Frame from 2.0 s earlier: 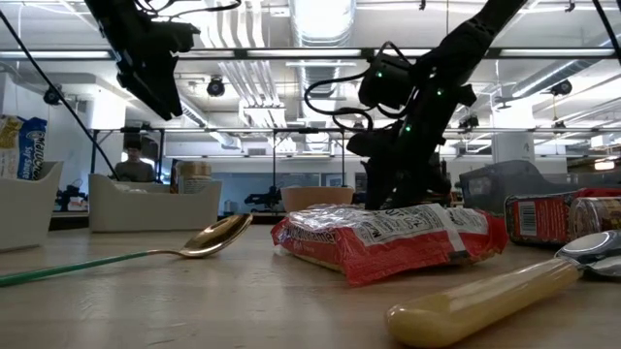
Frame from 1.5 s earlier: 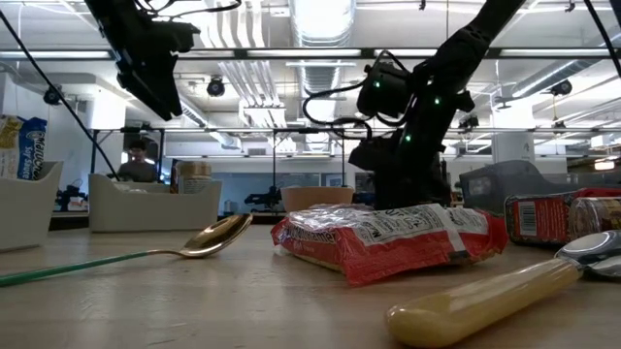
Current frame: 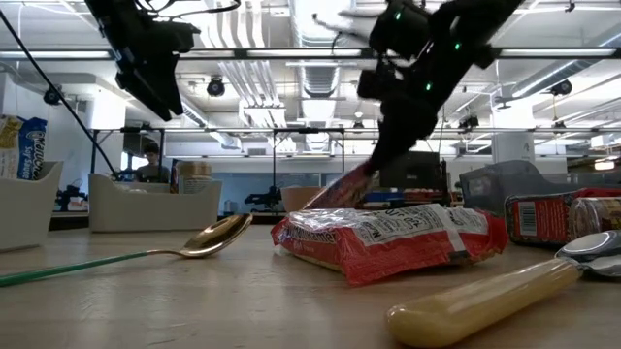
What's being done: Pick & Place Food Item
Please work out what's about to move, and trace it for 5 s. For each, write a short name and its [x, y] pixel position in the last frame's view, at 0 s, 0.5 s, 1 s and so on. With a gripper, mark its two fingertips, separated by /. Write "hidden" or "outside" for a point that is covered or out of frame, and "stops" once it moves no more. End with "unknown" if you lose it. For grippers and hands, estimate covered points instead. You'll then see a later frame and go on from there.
green and red noodle packet: [337, 196] [349, 124] [376, 24] [374, 0] [336, 0] [291, 0] [271, 0] [266, 0] [262, 0] [249, 0] [247, 0]
robot's left gripper: [170, 120]/[180, 114] [209, 100]/[217, 81] [251, 61]/[253, 14] [294, 48]/outside [308, 15]/outside outside outside outside outside outside outside
robot's right gripper: [366, 170]/[366, 170] [371, 76]/[371, 76] outside outside outside outside outside outside outside outside outside

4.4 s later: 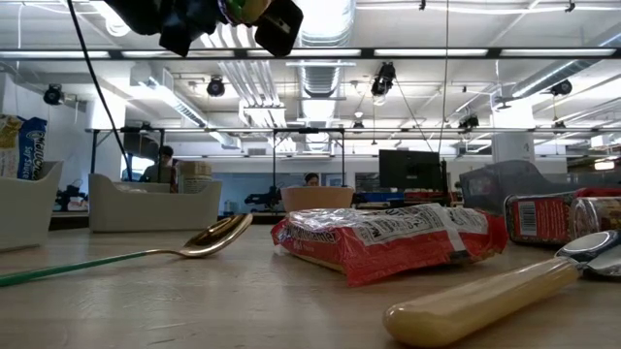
green and red noodle packet: [248, 0] [252, 0] [228, 2] [169, 52] [73, 58] [50, 87] [26, 115] [7, 139] [4, 148] [1, 157] [0, 161]
robot's left gripper: outside outside outside [166, 20]/[165, 19] [69, 14]/[69, 13] outside outside outside outside outside outside
robot's right gripper: outside outside outside outside/[337, 5] outside/[343, 53] [402, 10]/[353, 66] [403, 16]/[354, 72] [404, 17]/[354, 73] [418, 15]/[363, 73] [425, 12]/[366, 70] [428, 9]/[368, 68]

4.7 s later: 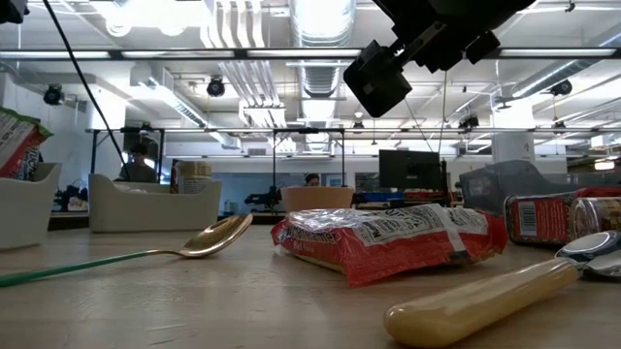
robot's left gripper: outside outside outside outside [64, 80]/[63, 64] [155, 107]/[170, 100] [183, 126]/[198, 119] [184, 126]/[198, 120] [176, 143]/[191, 138] [184, 134]/[198, 128] [184, 134]/[198, 128]
robot's right gripper: [425, 12]/[366, 70] [431, 7]/[369, 67] [434, 5]/[371, 65] [433, 6]/[369, 66] [389, 60]/[355, 108] [384, 104]/[358, 120] [360, 116]/[375, 140] [354, 143]/[380, 159] [378, 175]/[407, 183] [378, 205]/[406, 207] [394, 229]/[416, 228]

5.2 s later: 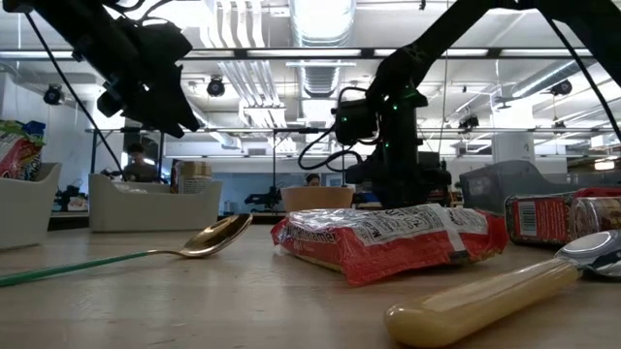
gray utensil: hidden hidden hidden [488, 119] [572, 150] [591, 171] [587, 184] hidden hidden hidden hidden
robot's right gripper: [397, 229]/[410, 228] [402, 227]/[405, 227] [414, 171]/[416, 171] [501, 116]/[502, 117] [598, 153]/[598, 153] [609, 174]/[607, 175] [596, 179]/[593, 180] [612, 214]/[609, 215] outside/[617, 234] [606, 228]/[603, 229] [600, 225]/[593, 229]

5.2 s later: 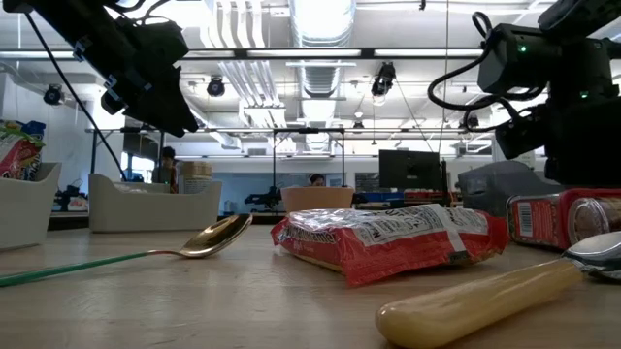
spoon with wooden handle: [526, 288] [526, 288] [526, 288] [526, 288] [526, 288] [526, 288] [526, 288] [524, 289] [523, 289] [523, 289] [513, 290]
robot's left gripper: [185, 134]/[197, 129] [185, 134]/[197, 129] [184, 136]/[195, 131] [181, 141]/[194, 132] [177, 143]/[190, 135] stops
robot's right gripper: [600, 224]/[591, 229] [570, 197]/[566, 207] [556, 193]/[554, 197] [515, 137]/[543, 152] outside/[591, 104] outside outside/[619, 195] outside outside outside outside

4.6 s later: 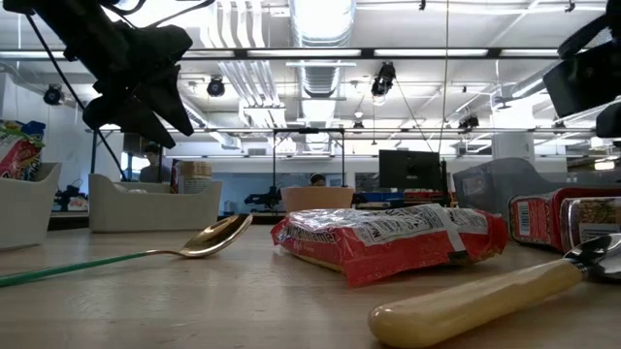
glass spice jar: [610, 227] [598, 228] [586, 228] [576, 229] [576, 229] [571, 229] [572, 230] [569, 229] [578, 219] [541, 138] [460, 74]
spoon with wooden handle: [523, 289] [511, 291] [498, 292] [488, 294] [488, 294] [488, 294] [486, 294] [474, 294] [466, 296] stops
robot's left gripper: [175, 146]/[191, 133] [175, 146]/[191, 133] [175, 146]/[191, 134] [175, 146]/[191, 134] [175, 146]/[191, 134] [175, 146]/[191, 134] [175, 146]/[191, 134] [175, 146]/[191, 134] [175, 145]/[192, 133] [219, 105]/[232, 81] [266, 54]/[274, 14]
robot's right gripper: outside outside outside/[595, 212] outside/[571, 221] outside/[589, 241] outside/[605, 248] outside/[588, 238] [580, 257]/[563, 236] [603, 255]/[583, 241] [599, 167]/[568, 164] [404, 56]/[403, 51]

